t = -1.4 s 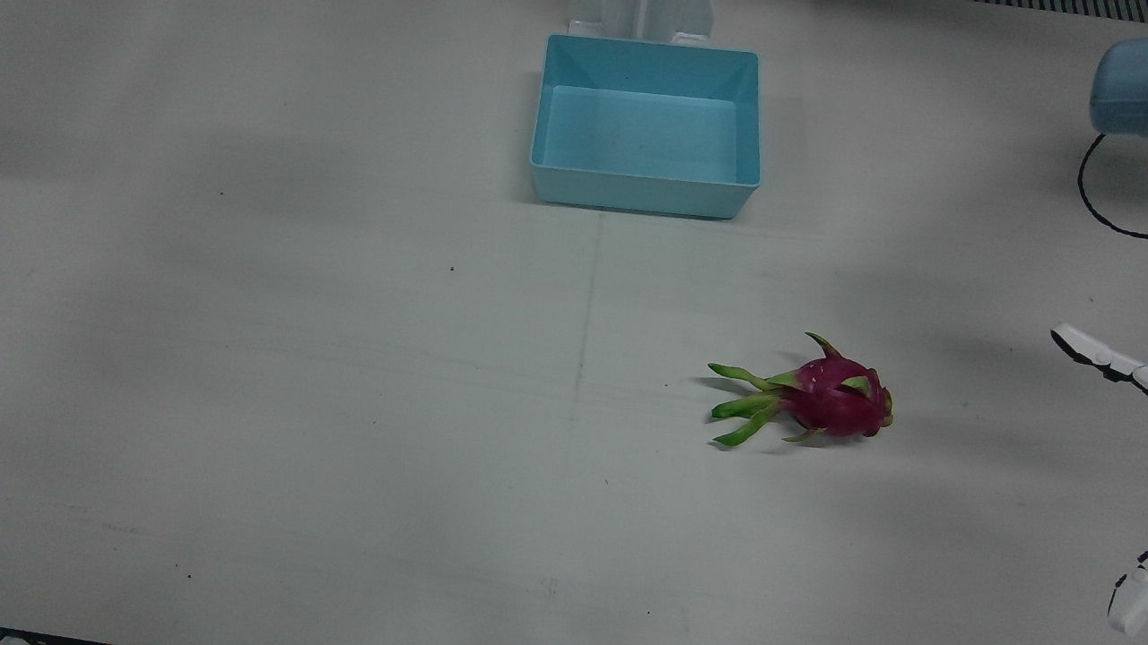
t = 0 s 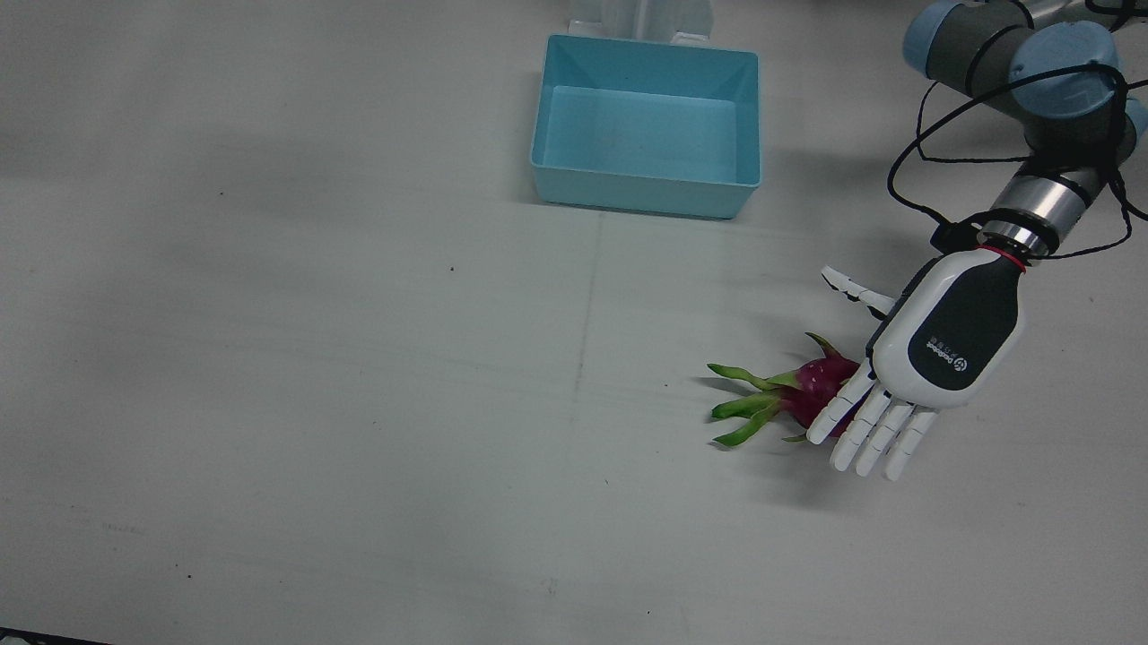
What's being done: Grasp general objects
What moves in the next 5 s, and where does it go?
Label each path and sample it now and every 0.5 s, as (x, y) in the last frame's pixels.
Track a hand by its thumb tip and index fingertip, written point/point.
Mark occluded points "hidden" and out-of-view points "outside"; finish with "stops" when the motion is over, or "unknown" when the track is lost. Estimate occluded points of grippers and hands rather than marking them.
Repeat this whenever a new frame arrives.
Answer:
pink dragon fruit with green leaves: (822, 398) (822, 398) (822, 398) (821, 398) (819, 399) (818, 399) (816, 400) (811, 392) (806, 379) (800, 366) (772, 294)
white five-fingered robot hand: (825, 272)/(813, 437) (827, 292)/(814, 451) (828, 312)/(815, 465) (828, 325)/(817, 473) (828, 331)/(818, 477) (827, 338)/(820, 480) (823, 336)/(830, 460) (818, 330)/(834, 443) (810, 320)/(830, 429) (802, 309)/(826, 416) (779, 234)/(796, 344)

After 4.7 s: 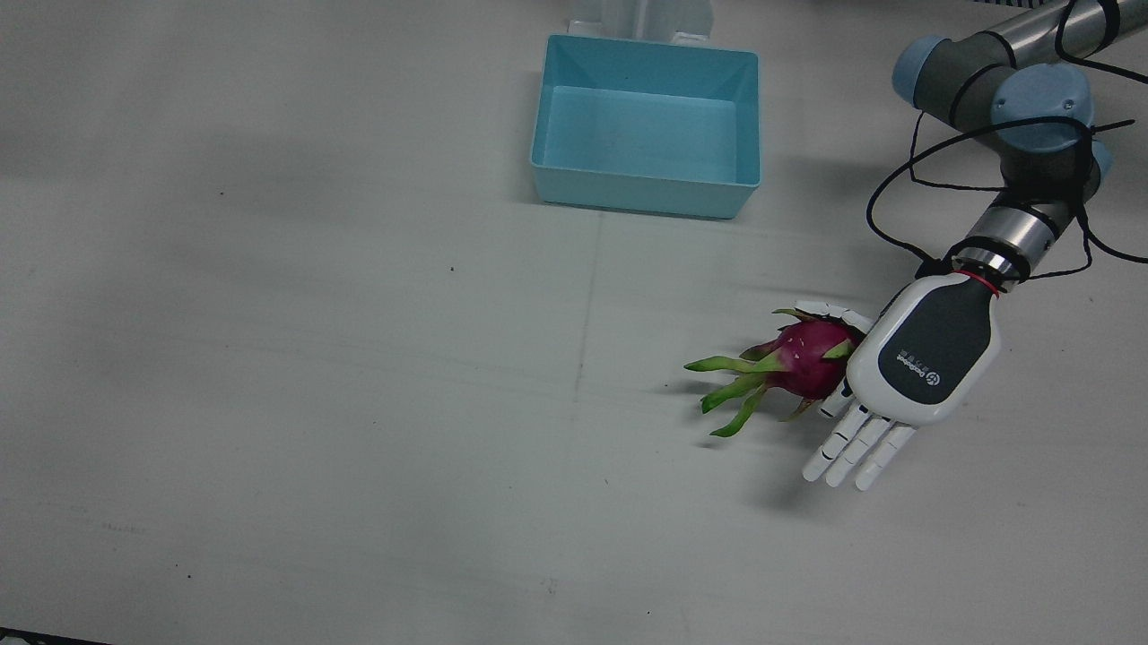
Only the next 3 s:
pink dragon fruit with green leaves: (798, 362) (761, 265) (729, 202) (699, 149) (670, 104) (656, 106) (642, 107)
white five-fingered robot hand: (800, 306)/(825, 412) (770, 203)/(784, 315) (738, 141)/(743, 250) (706, 90)/(703, 195) (678, 49)/(665, 153) (676, 62)/(636, 183) (675, 75)/(607, 212)

